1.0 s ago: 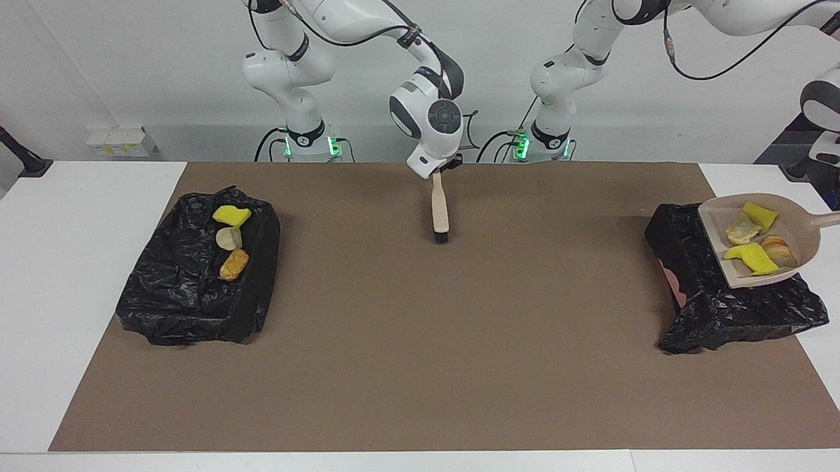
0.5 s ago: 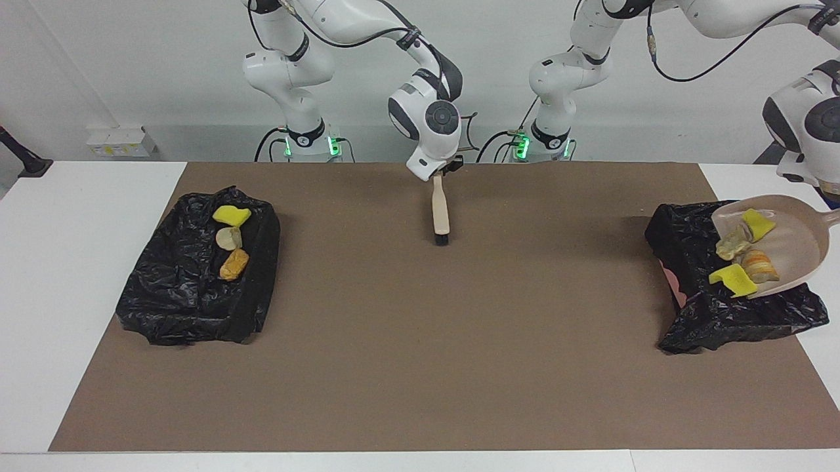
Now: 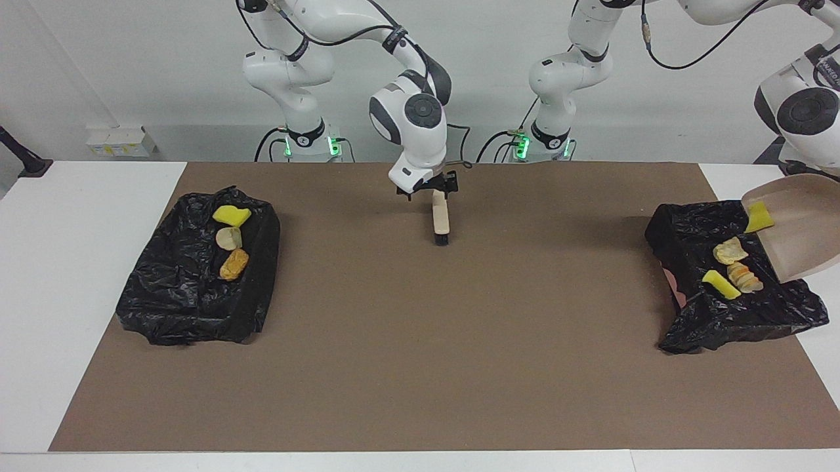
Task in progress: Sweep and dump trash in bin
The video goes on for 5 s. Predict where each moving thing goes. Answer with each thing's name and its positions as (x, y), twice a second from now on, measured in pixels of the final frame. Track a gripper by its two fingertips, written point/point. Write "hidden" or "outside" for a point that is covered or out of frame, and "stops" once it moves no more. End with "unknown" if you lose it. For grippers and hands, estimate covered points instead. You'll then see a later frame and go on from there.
beige dustpan: (802, 226) (799, 227) (744, 246) (687, 261) (618, 279) (550, 281) (474, 295) (440, 302) (443, 308) stops
yellow sponge wedge: (759, 218) (748, 234) hidden (752, 240) stops
robot's left gripper: outside outside (807, 189)/(821, 198) (718, 201)/(733, 207) (620, 217)/(634, 220) (532, 221)/(546, 222) (468, 238)/(481, 240) (436, 249)/(448, 250) (437, 259)/(448, 259) (444, 257)/(477, 257) (486, 266)/(523, 263)
robot's right gripper: (410, 200)/(443, 198) (336, 221)/(375, 220) (238, 214)/(284, 214) (178, 164)/(227, 166) (183, 150)/(230, 150) stops

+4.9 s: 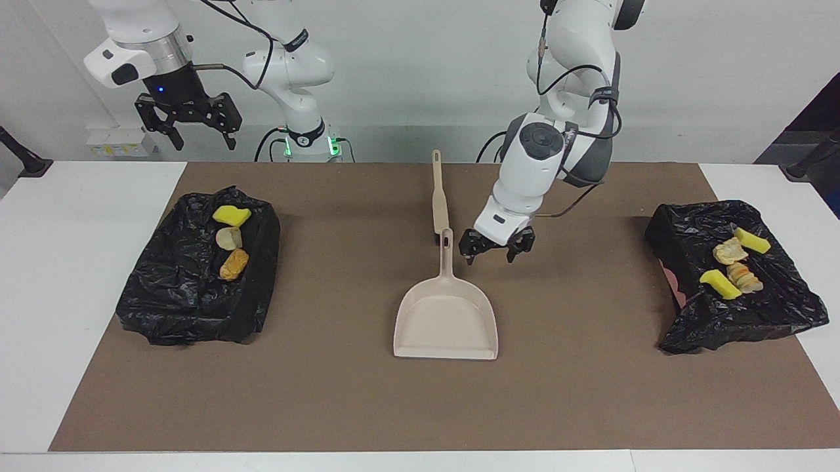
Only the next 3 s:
robot's left gripper: (471, 263)/(508, 260) (551, 264)/(590, 260) (630, 248)/(671, 248) (648, 216)/(692, 218) (650, 183)/(694, 185) (647, 177)/(691, 179) (647, 177)/(691, 179)

